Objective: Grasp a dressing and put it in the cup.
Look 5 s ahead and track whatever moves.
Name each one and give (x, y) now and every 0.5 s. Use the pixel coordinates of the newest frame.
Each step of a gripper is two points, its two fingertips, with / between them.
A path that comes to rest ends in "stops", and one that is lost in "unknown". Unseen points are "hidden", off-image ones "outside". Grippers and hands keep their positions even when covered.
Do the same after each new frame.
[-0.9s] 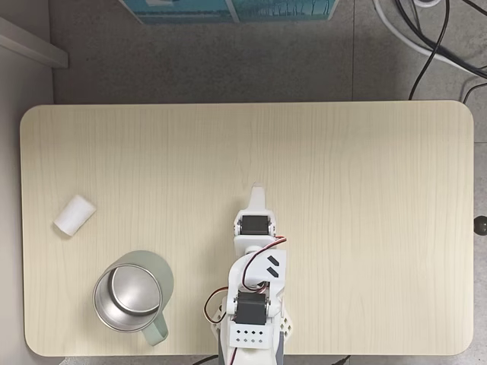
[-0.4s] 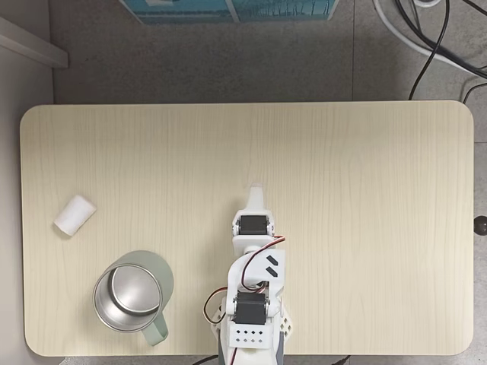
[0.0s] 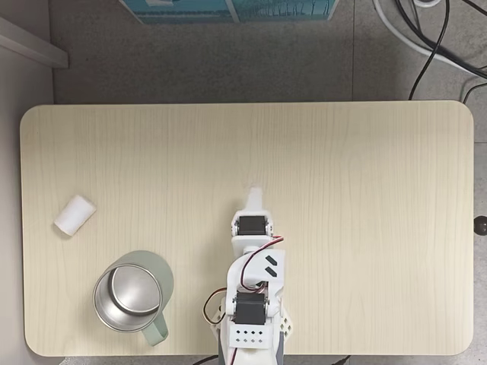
white gauze roll: (75, 215) (75, 215) (75, 215) (75, 215) (75, 215) (75, 215) (79, 218) (70, 220) (64, 244) (96, 277) (124, 290)
white robot gripper: (256, 189)/(256, 186) (230, 202)/(232, 197) (164, 193)/(176, 199) (88, 179)/(113, 198) (70, 198)/(101, 215) (63, 208)/(93, 222) (70, 213)/(91, 223) (61, 218)/(83, 228) (55, 247)/(79, 254) (85, 282)/(110, 287) (111, 295)/(137, 299)

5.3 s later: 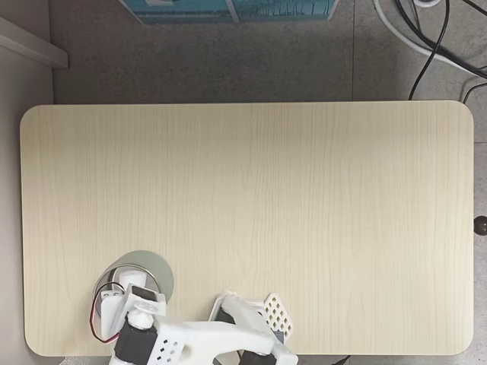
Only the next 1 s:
white gauze roll: (130, 292) (133, 297) (135, 301)
white robot gripper: (116, 296)/(142, 300) (108, 300)/(141, 305) (100, 304)/(140, 309)

